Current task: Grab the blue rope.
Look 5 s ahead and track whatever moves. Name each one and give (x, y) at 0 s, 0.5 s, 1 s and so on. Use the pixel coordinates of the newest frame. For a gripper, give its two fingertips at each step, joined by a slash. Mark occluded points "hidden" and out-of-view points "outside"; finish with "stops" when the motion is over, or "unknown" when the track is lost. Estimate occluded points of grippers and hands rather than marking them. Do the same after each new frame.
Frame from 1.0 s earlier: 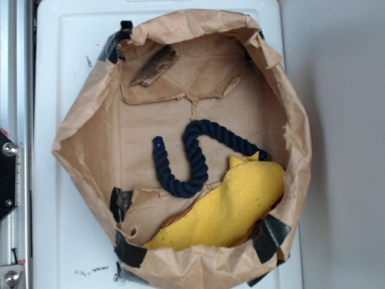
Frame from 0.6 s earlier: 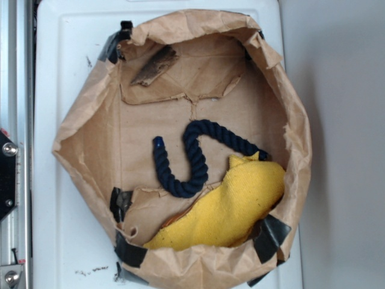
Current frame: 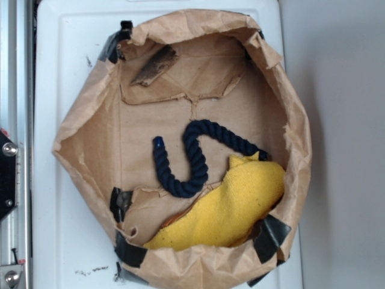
black robot gripper: outside outside (117, 232)/(117, 160) (170, 175)/(181, 112) (183, 164)/(194, 102) (185, 159)/(195, 100) (196, 159)/(205, 101) (207, 158)/(215, 102) (218, 158)/(226, 104) (226, 158)/(232, 111) (228, 155)/(233, 123)

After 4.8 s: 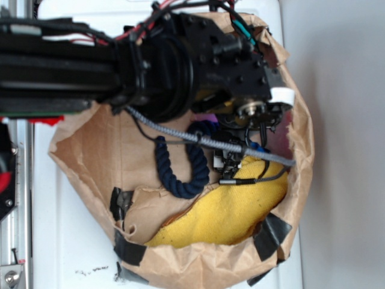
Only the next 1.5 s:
blue rope: (200, 154) (201, 156) (200, 160) (178, 141)
black robot gripper: (229, 158)/(233, 118) (228, 150)/(232, 131) (219, 152)/(223, 137) (194, 128)/(197, 111)

